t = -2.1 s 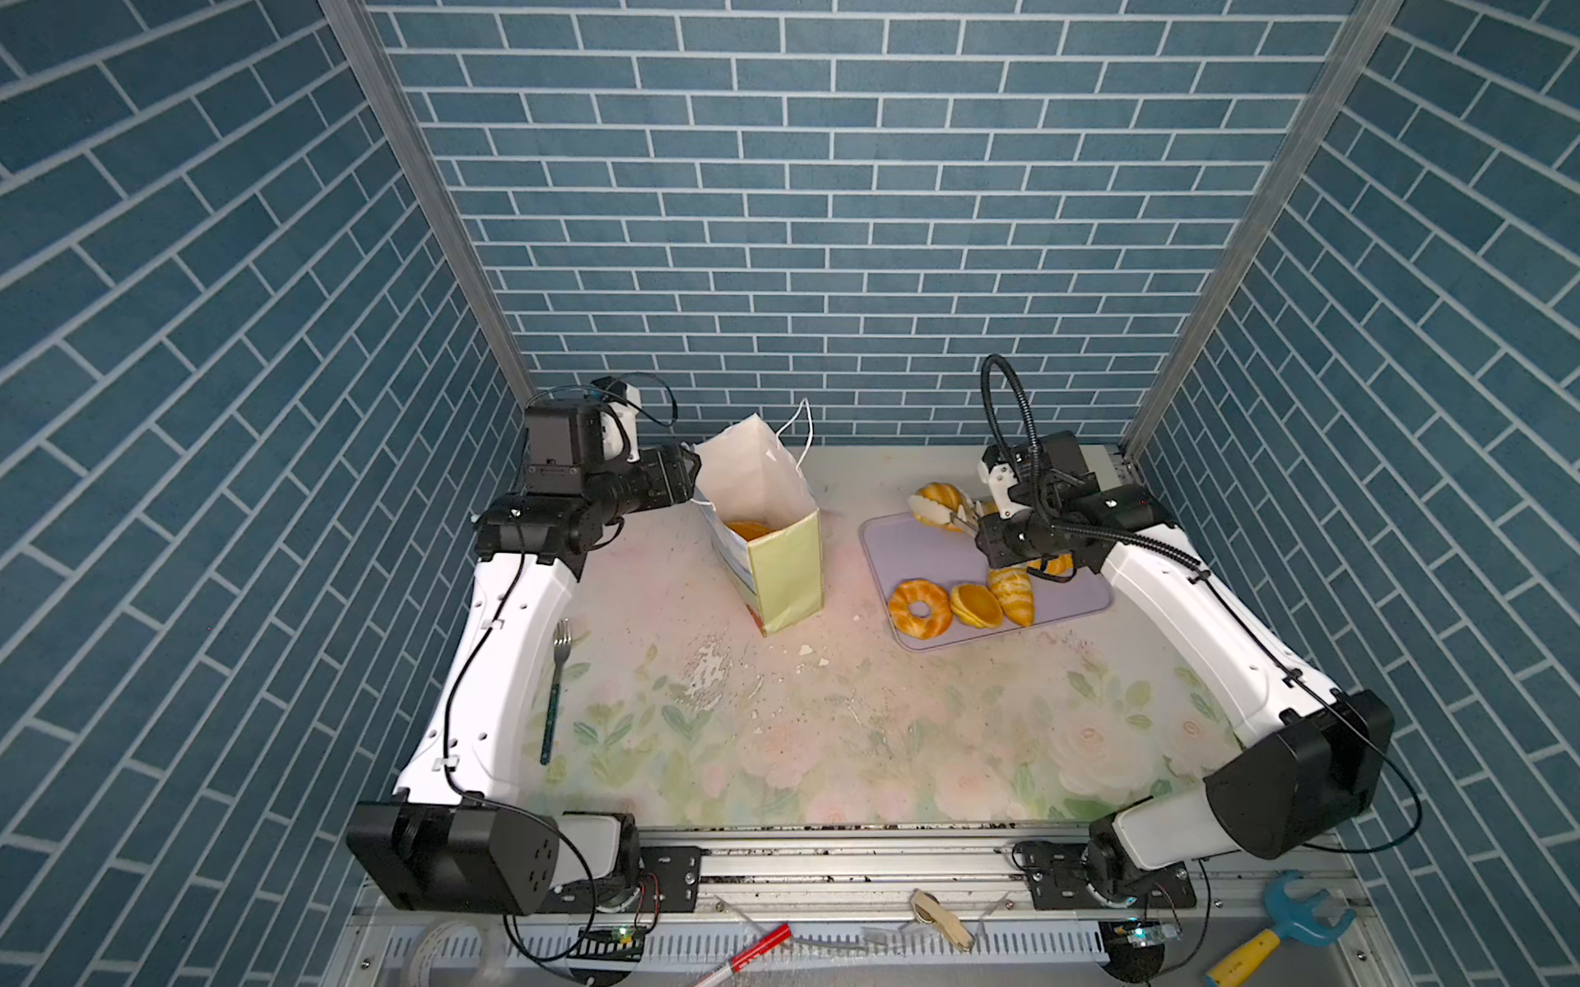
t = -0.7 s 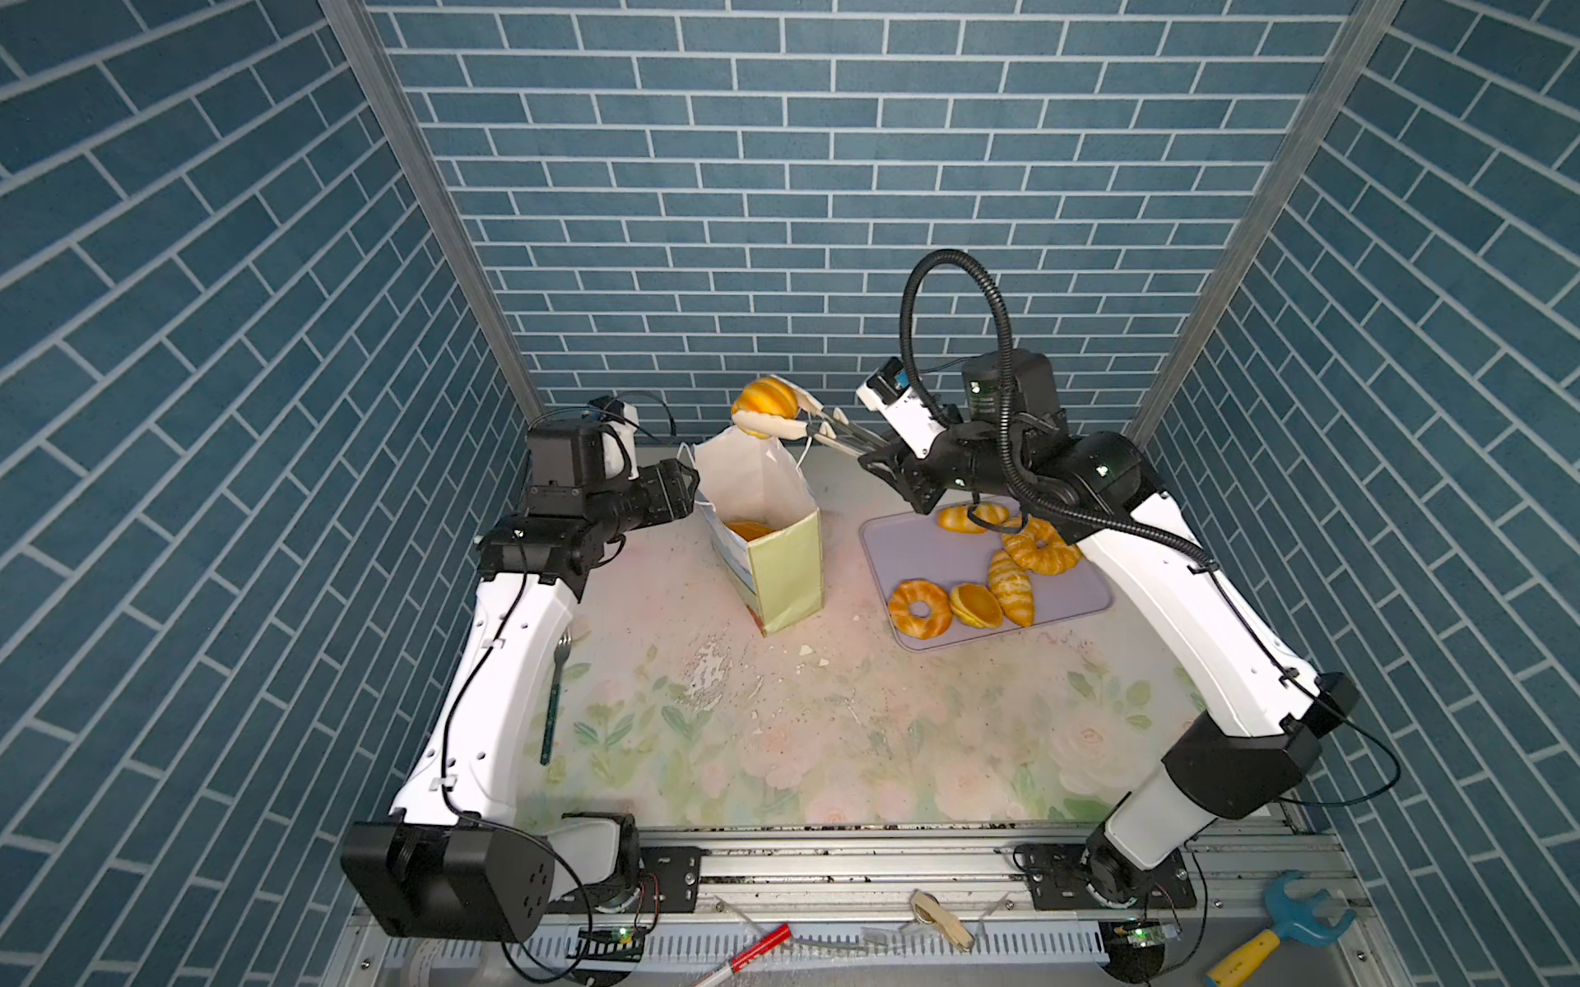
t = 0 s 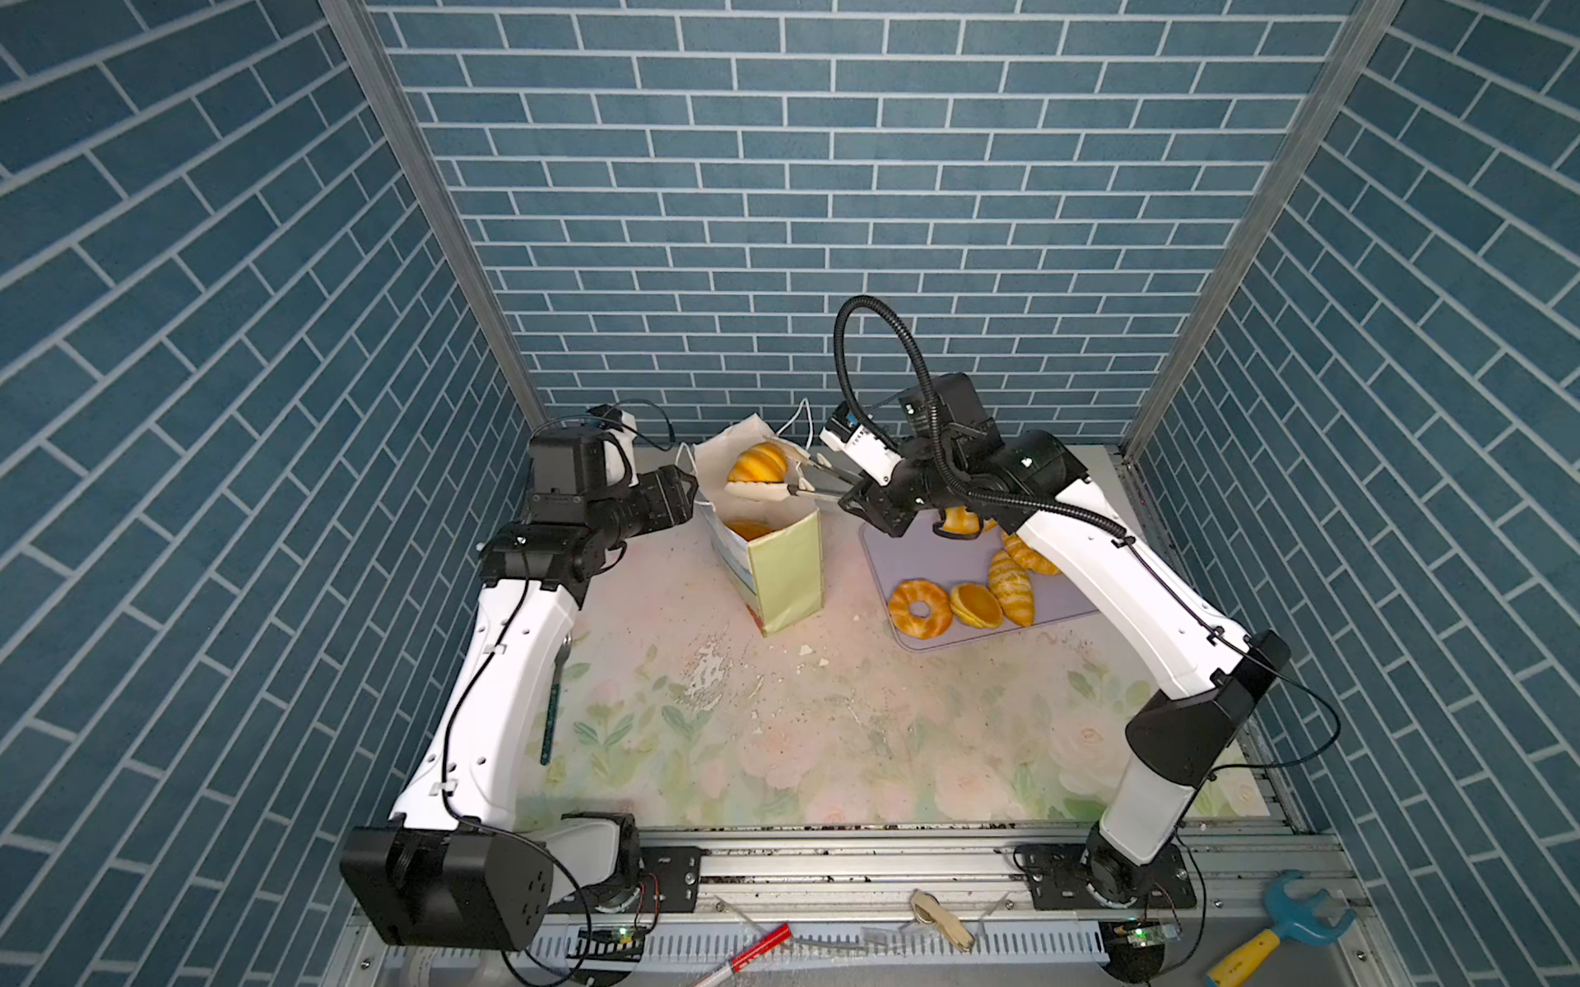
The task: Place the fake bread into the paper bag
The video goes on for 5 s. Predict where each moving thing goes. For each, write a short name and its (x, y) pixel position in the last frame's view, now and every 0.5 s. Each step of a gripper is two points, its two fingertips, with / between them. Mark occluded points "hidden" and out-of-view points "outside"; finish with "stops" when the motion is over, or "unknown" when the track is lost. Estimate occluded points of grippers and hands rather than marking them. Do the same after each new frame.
round striped bun: (758, 469) (754, 515) (749, 529) stops
flat oval bread: (975, 605) (975, 605) (975, 605) (975, 605) (975, 605) (975, 605) (977, 596) (972, 563) (920, 466) (807, 413) (749, 448)
robot's right gripper: (841, 505)/(857, 483) (846, 487)/(865, 462) (970, 458)/(998, 444) (997, 530)/(1024, 522) (999, 570)/(1025, 562) (1014, 604)/(1040, 596) (1016, 608)/(1034, 604) (1011, 566)/(1028, 562) (983, 511)/(998, 505) (910, 433)/(922, 420) (848, 487)/(857, 473)

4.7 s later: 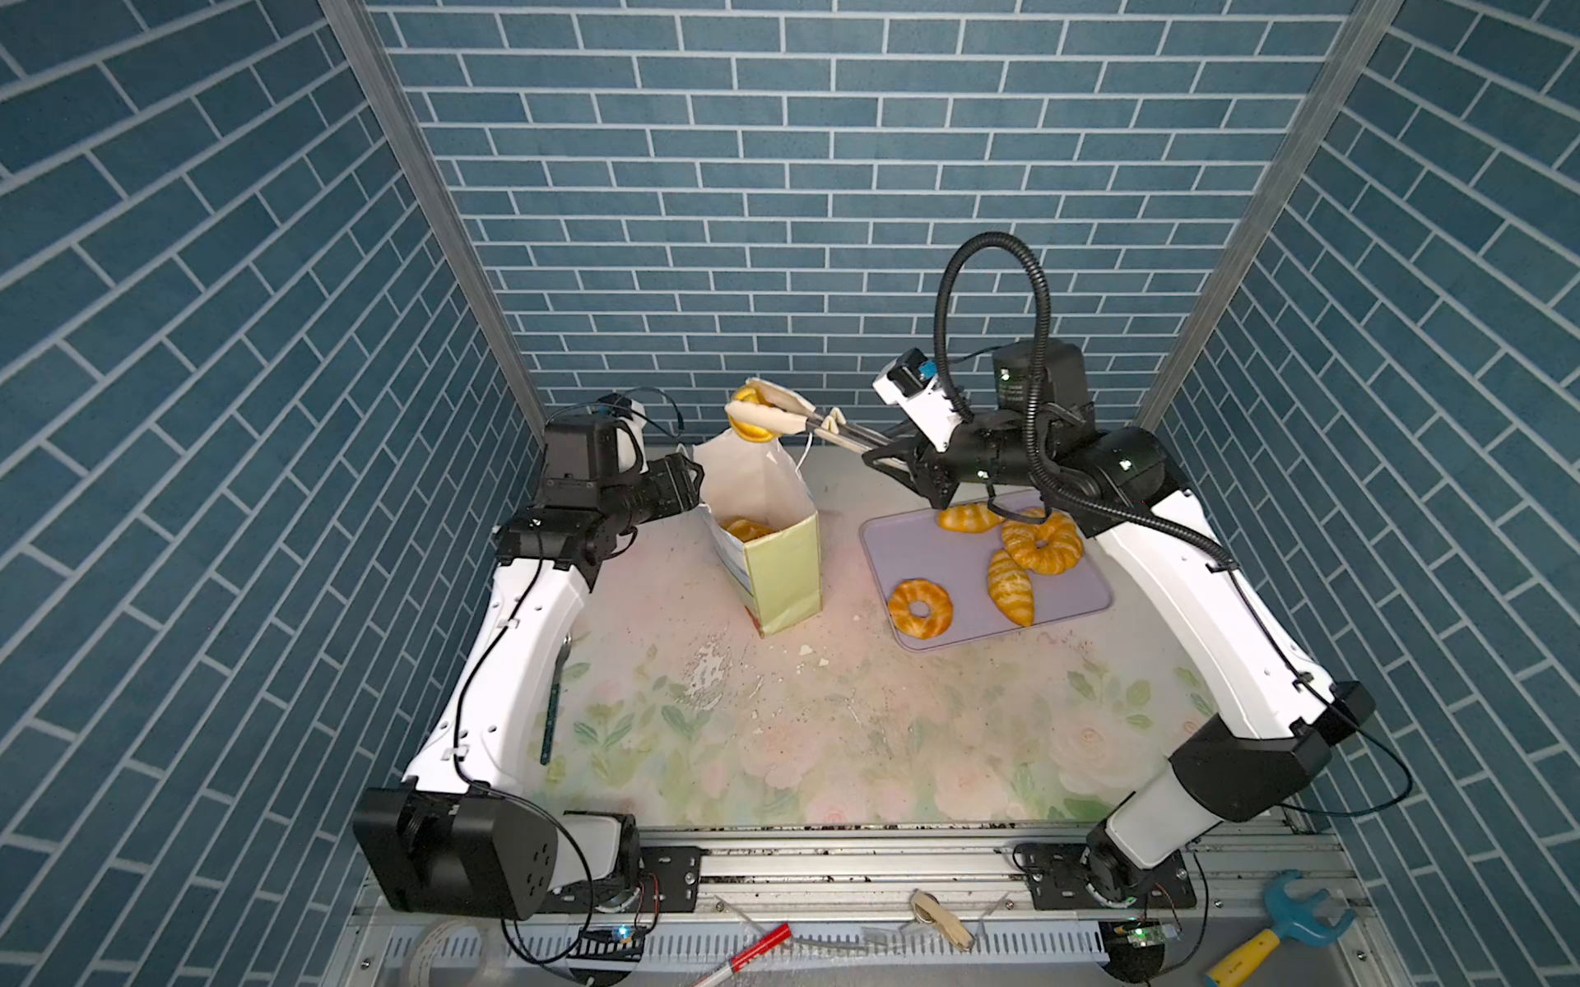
flat oval bread: (753, 412) (746, 471) (744, 521) stops
croissant: (1010, 587) (1010, 587) (1010, 587) (1010, 587) (1010, 587) (1010, 587) (1010, 587) (1009, 587) (1000, 574) (978, 509) (922, 443)
robot's right gripper: (867, 457)/(876, 443) (844, 497)/(853, 483) (841, 500)/(857, 476) (943, 448)/(968, 430) (1015, 520)/(1042, 512) (1028, 566)/(1056, 563) (1038, 589)/(1065, 586) (1042, 607)/(1065, 606) (1032, 604)/(1051, 604) (1024, 563)/(1042, 563) (1004, 491)/(1022, 486)

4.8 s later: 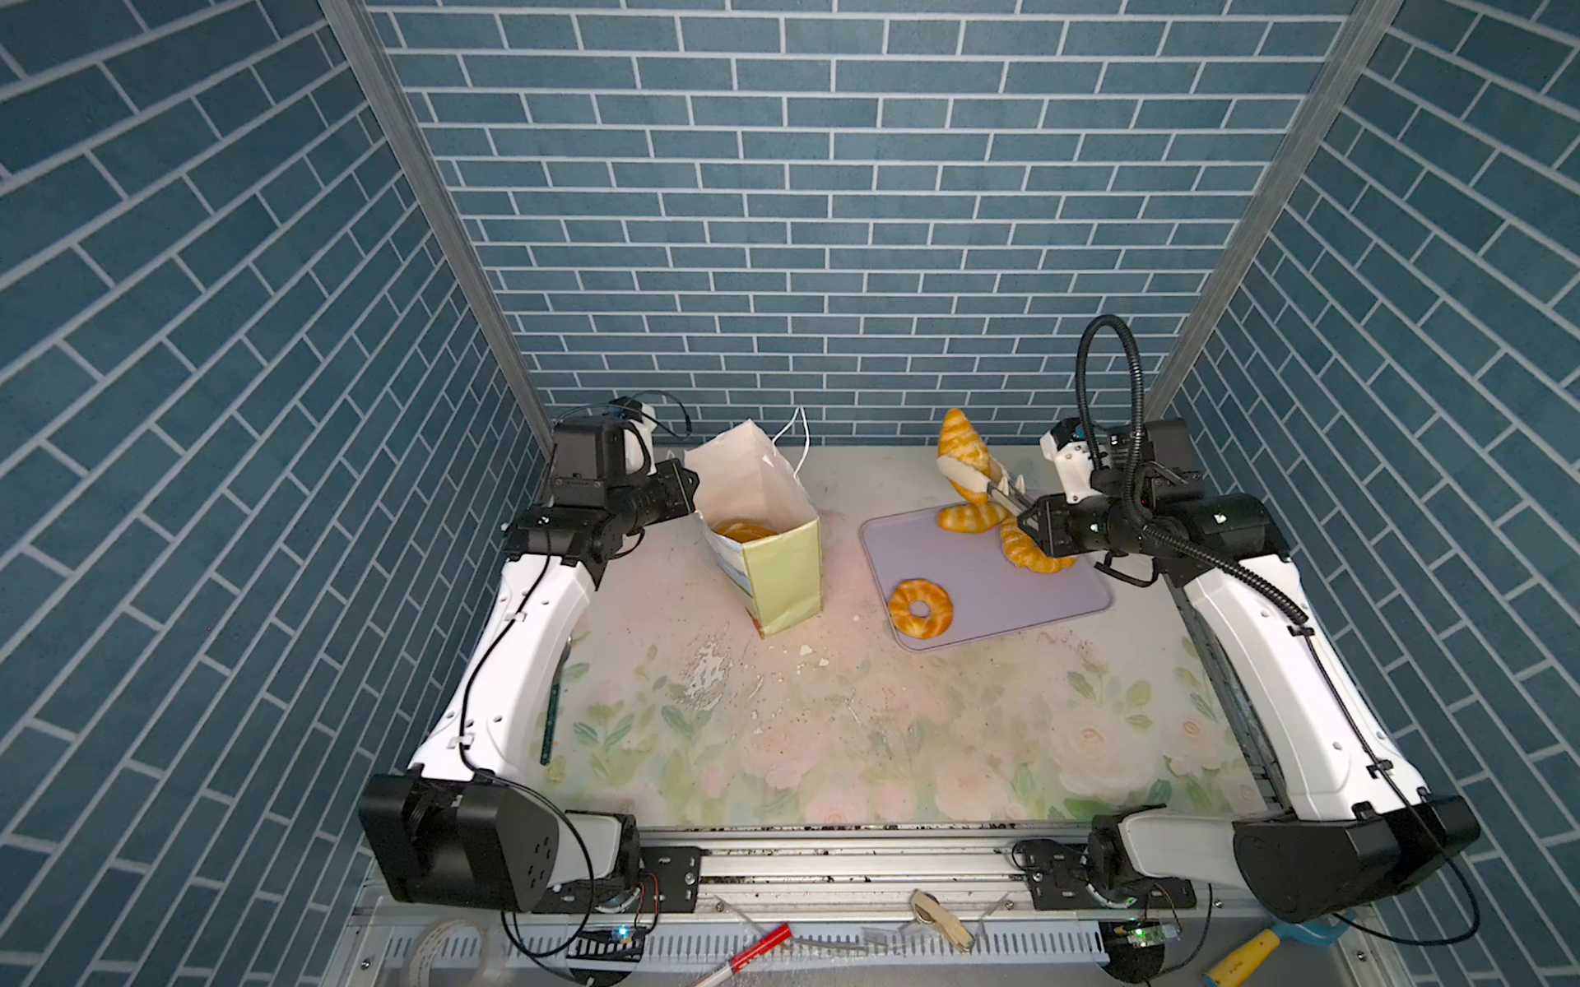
croissant: (965, 454) (836, 420) (742, 427) (741, 467) (754, 508) stops
robot's right gripper: (1020, 521)/(1039, 519) (940, 460)/(955, 448) (842, 502)/(853, 487) (837, 524)/(849, 509) (835, 517)/(854, 495) (936, 450)/(963, 432) (994, 537)/(1021, 528) (987, 589)/(1009, 582) (991, 607)/(1013, 600) (993, 617)/(1012, 610) (995, 604)/(1010, 599)

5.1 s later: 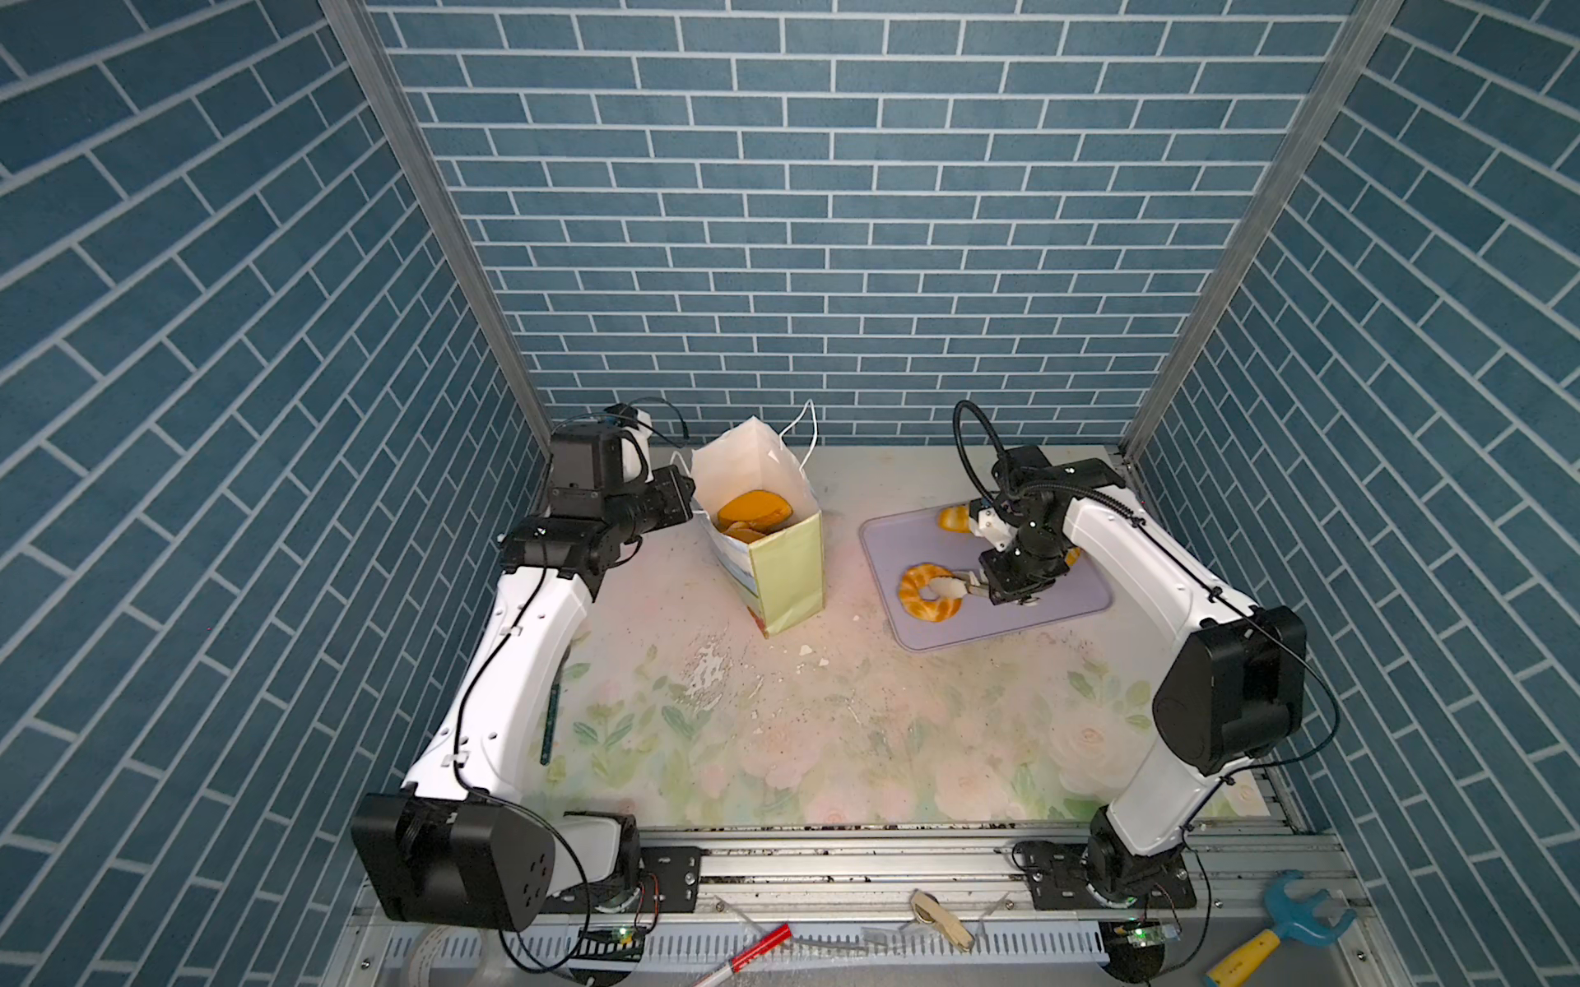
small twisted ring bread: (928, 592) (933, 529) (925, 443) (853, 378) (749, 426) (752, 514) stops
robot's right gripper: (995, 600)/(1010, 595) (1007, 561)/(1022, 556) (1018, 506)/(1034, 500) (959, 450)/(973, 441) (865, 474)/(876, 461) (854, 502)/(869, 479) (881, 467)/(901, 444) (1022, 469)/(1050, 460) (1041, 525)/(1067, 523) (1044, 553)/(1068, 551) (1040, 568)/(1064, 567)

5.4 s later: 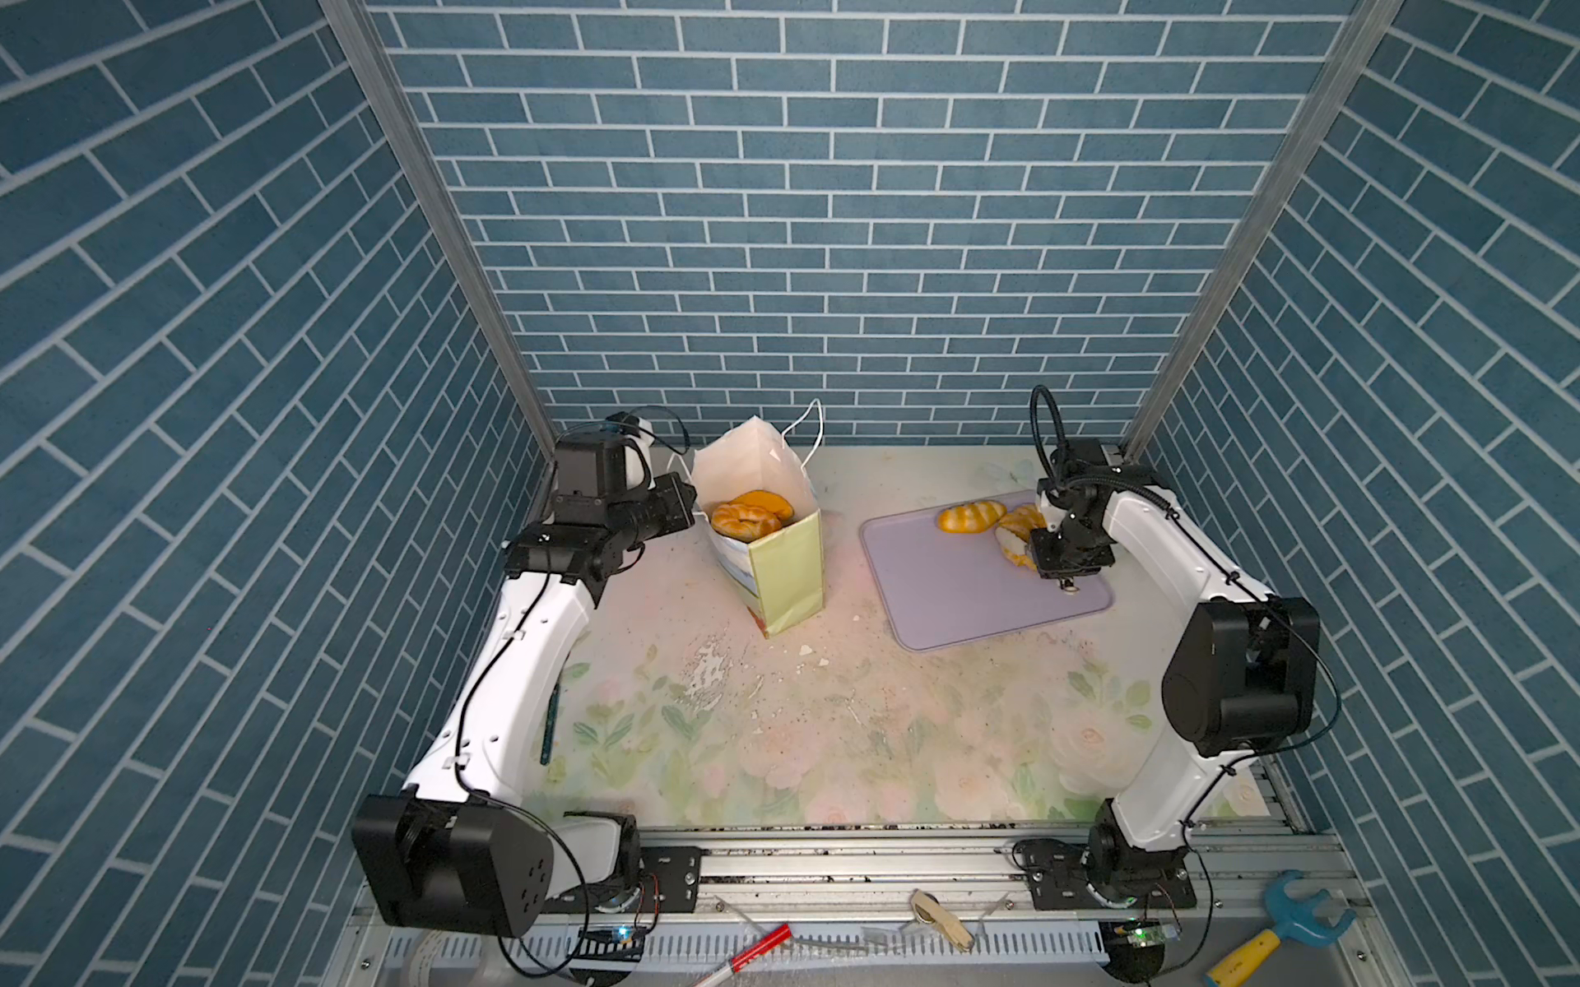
large ridged ring bread: (1034, 538) (1027, 550) (1025, 530) (971, 433) (810, 370) (723, 408) (734, 471) (753, 513) stops
robot's right gripper: (1043, 575)/(1061, 573) (1047, 584)/(1065, 583) (1050, 576)/(1068, 575) (1028, 516)/(1045, 512) (906, 449)/(918, 437) (844, 486)/(852, 472) (841, 526)/(849, 515) (845, 521)/(857, 505) (913, 457)/(932, 441) (1026, 489)/(1051, 485) (990, 532)/(1013, 530)

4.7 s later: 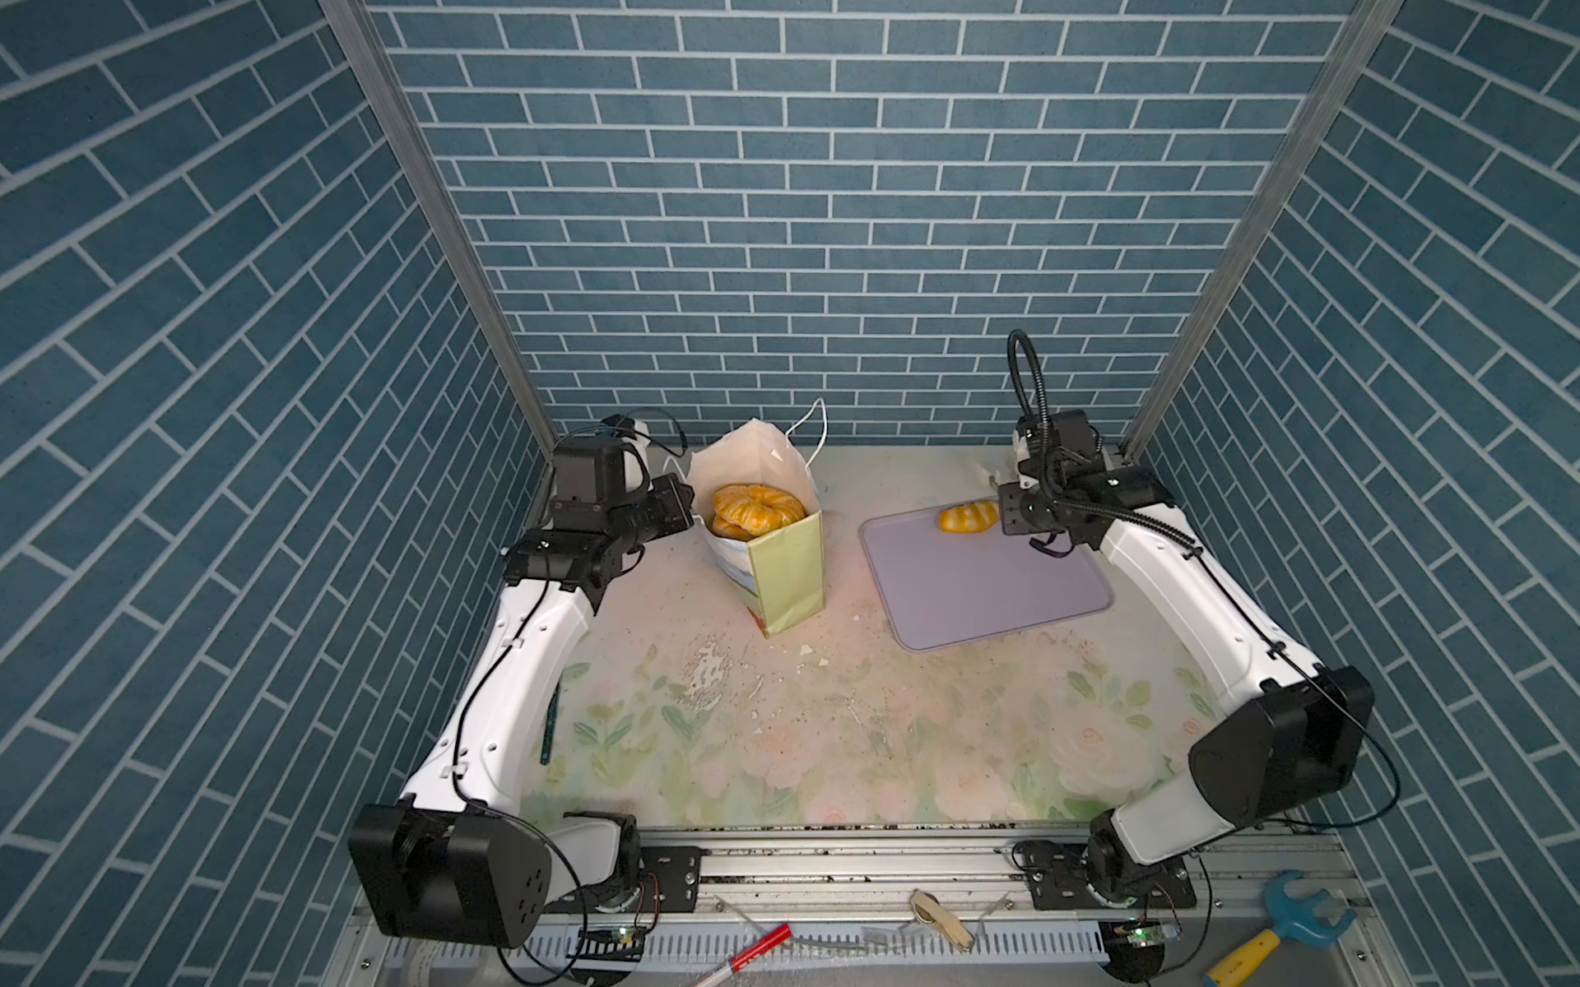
small striped loaf: (970, 518) (970, 518) (967, 531) (965, 537) (964, 535) (963, 534) (963, 524) (958, 504) (863, 414) (772, 459) (759, 483)
robot's right gripper: (1009, 508)/(1033, 506) (981, 527)/(1004, 525) (982, 538)/(1002, 535) (1014, 561)/(1036, 554) (1002, 553)/(1028, 552) (985, 559)/(1005, 560) (993, 557)/(1011, 556) (998, 545)/(1015, 543) (951, 461)/(967, 453) (855, 501)/(866, 489) (846, 515)/(859, 501)

